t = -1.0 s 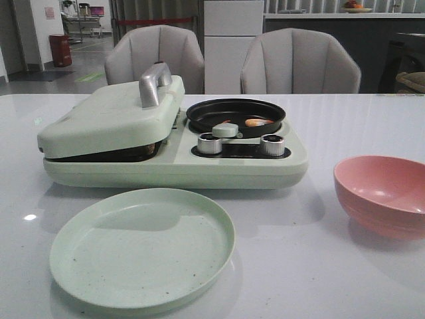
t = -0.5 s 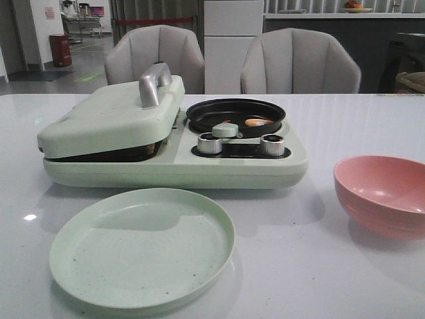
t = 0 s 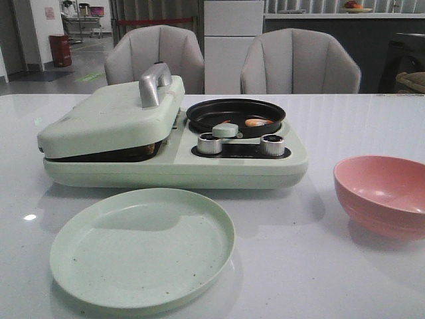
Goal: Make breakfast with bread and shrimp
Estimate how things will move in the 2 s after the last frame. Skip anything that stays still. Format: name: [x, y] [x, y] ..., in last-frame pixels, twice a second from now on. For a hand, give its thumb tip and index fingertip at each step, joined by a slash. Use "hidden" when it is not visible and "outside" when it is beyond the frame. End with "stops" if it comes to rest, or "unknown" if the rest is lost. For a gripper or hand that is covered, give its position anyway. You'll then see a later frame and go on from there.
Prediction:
human hand on the right: outside outside [59, 25]/[60, 27] [85, 22]/[87, 24] [99, 25]/[100, 27]

